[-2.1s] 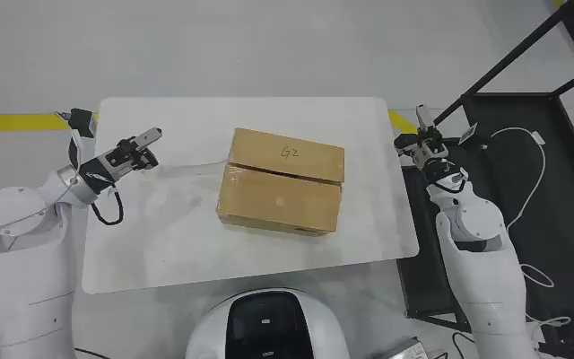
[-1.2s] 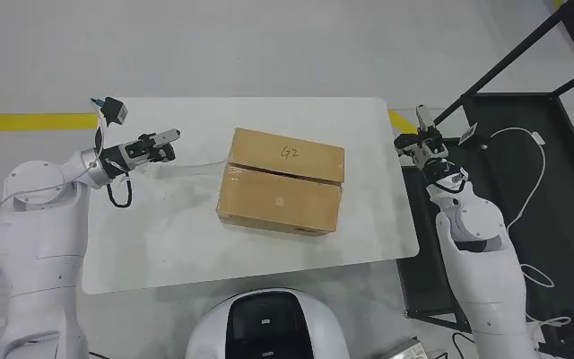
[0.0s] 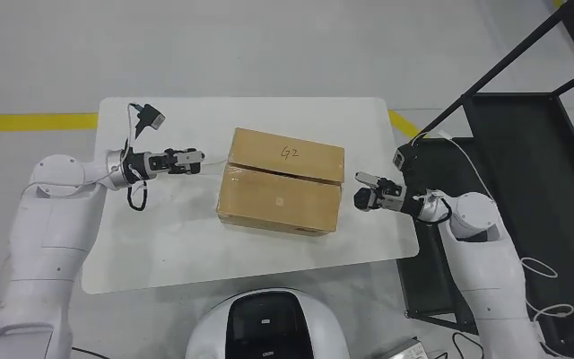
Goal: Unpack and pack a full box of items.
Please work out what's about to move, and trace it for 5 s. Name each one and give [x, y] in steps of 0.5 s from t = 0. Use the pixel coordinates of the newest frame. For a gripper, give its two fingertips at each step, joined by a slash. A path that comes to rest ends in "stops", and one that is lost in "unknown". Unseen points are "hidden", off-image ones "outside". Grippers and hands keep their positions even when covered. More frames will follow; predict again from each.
robot's left gripper: [204, 160]/[202, 156] [202, 156]/[195, 151] [205, 160]/[201, 158] [204, 160]/[200, 158] [200, 158]/[194, 154] [200, 160]/[194, 158] [201, 163]/[194, 161] [201, 164]/[193, 163] [200, 165]/[192, 164] [206, 167]/[196, 166] [232, 180]/[224, 169]
robot's right gripper: [358, 173]/[353, 196] [354, 181]/[347, 204] [346, 182]/[342, 200] [337, 185]/[331, 199] [358, 183]/[336, 198] [351, 218]/[325, 228] [326, 256]/[311, 258] [292, 275]/[300, 265] [288, 257]/[308, 251] [302, 237]/[319, 238] [357, 200]/[345, 215]

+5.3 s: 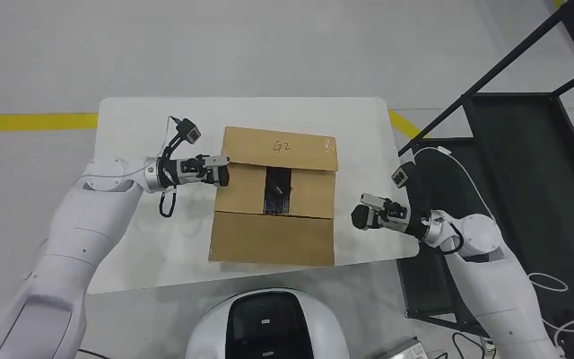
robot's left gripper: [233, 174]/[226, 159] [243, 148]/[231, 124] [249, 113]/[238, 80] [238, 103]/[246, 75] [230, 109]/[249, 83] [233, 120]/[259, 104] [219, 106]/[234, 80] [210, 110]/[204, 82] [195, 149]/[170, 126] [200, 154]/[176, 129] [187, 146]/[167, 122]
robot's right gripper: [364, 196]/[350, 214] [369, 186]/[353, 208] [374, 179]/[358, 201] [377, 177]/[363, 199] [376, 177]/[363, 199] [374, 178]/[361, 199] [363, 181]/[354, 200] [307, 168]/[320, 183] [275, 189]/[294, 203] [271, 189]/[290, 203] [235, 199]/[258, 210]

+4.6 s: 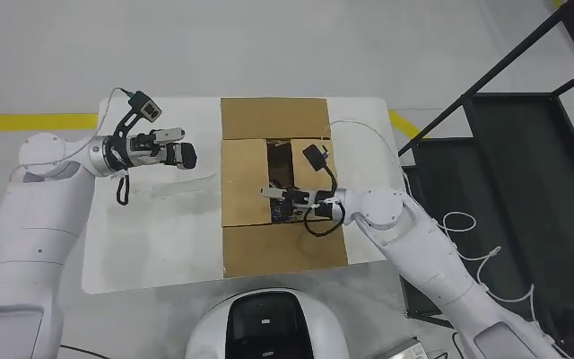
robot's left gripper: [200, 155]/[180, 131] [183, 139]/[159, 114] [167, 108]/[127, 81] [190, 145]/[179, 117] [204, 161]/[210, 137] [216, 145]/[227, 128] [265, 141]/[285, 132] [282, 149]/[302, 140] [285, 168]/[310, 157] [298, 160]/[320, 146] [322, 149]/[339, 138]
robot's right gripper: [262, 190]/[282, 203] [231, 198]/[253, 209] [172, 221]/[204, 216] [169, 225]/[205, 218] [258, 192]/[279, 198] [294, 183]/[306, 194] [316, 178]/[324, 193] [316, 181]/[323, 195] [315, 181]/[322, 196] [313, 194]/[320, 208] [292, 233]/[300, 237]

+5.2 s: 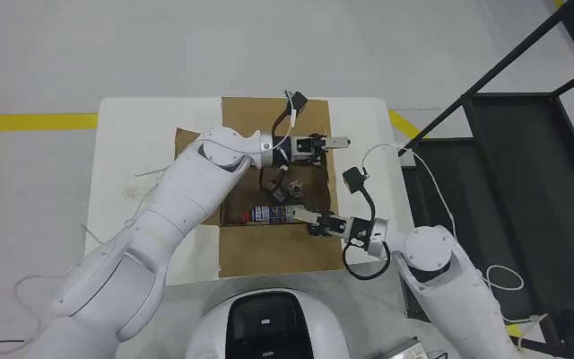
robot's left gripper: [331, 153]/[348, 141] [312, 147]/[323, 133] [257, 132]/[263, 123] [198, 123]/[200, 107] [184, 142]/[178, 119] [169, 145]/[160, 125] [164, 148]/[152, 132] stops
robot's right gripper: [294, 213]/[307, 220] [336, 178]/[343, 195] [345, 165]/[357, 188] [328, 171]/[344, 193] [315, 165]/[334, 185] [281, 170]/[312, 174] [244, 189]/[286, 178] [244, 188]/[286, 178] [244, 188]/[286, 178] [243, 189]/[286, 177] [249, 197]/[285, 170]

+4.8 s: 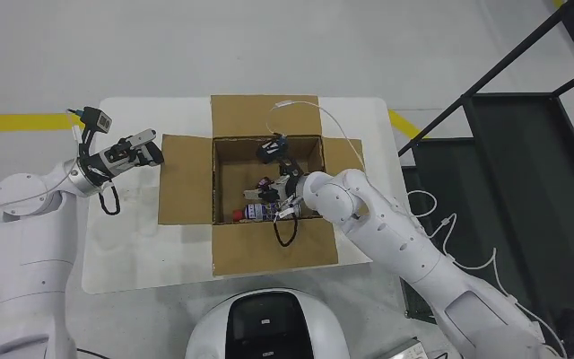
shiny metal cylinder: [268, 188] [268, 188] [267, 188] [267, 188] [264, 187] [261, 185] [260, 182] [266, 175] [269, 171] [277, 166] [308, 162]
robot's right gripper: [243, 196]/[281, 172] [248, 198]/[284, 172] [248, 198]/[283, 171] [248, 203]/[281, 177] [251, 201]/[277, 180] [252, 193]/[261, 185] [252, 195]/[261, 185] [258, 181]/[268, 171] [258, 181]/[268, 171] [258, 181]/[268, 171] [314, 174]/[325, 162]

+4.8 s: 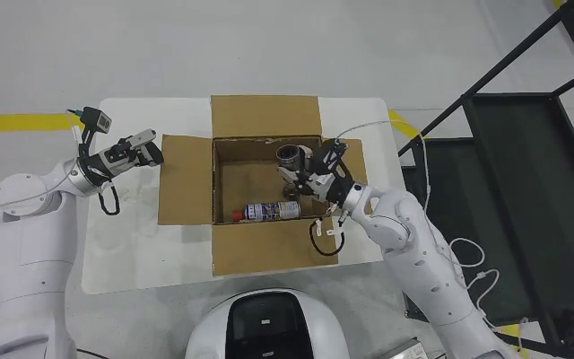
shiny metal cylinder: [290, 159] [335, 168] [380, 176] [406, 185] [399, 188] [389, 180] [384, 177] [382, 184] [381, 194] [379, 201] hidden
robot's right gripper: [277, 170]/[287, 158] [345, 179]/[356, 169] [349, 177]/[360, 168] [391, 189]/[402, 182] [390, 189]/[402, 183] [371, 178]/[381, 175] [370, 174]/[380, 172] [364, 186]/[388, 182] [369, 192]/[402, 183] [359, 186]/[393, 161] [312, 209]/[343, 169]

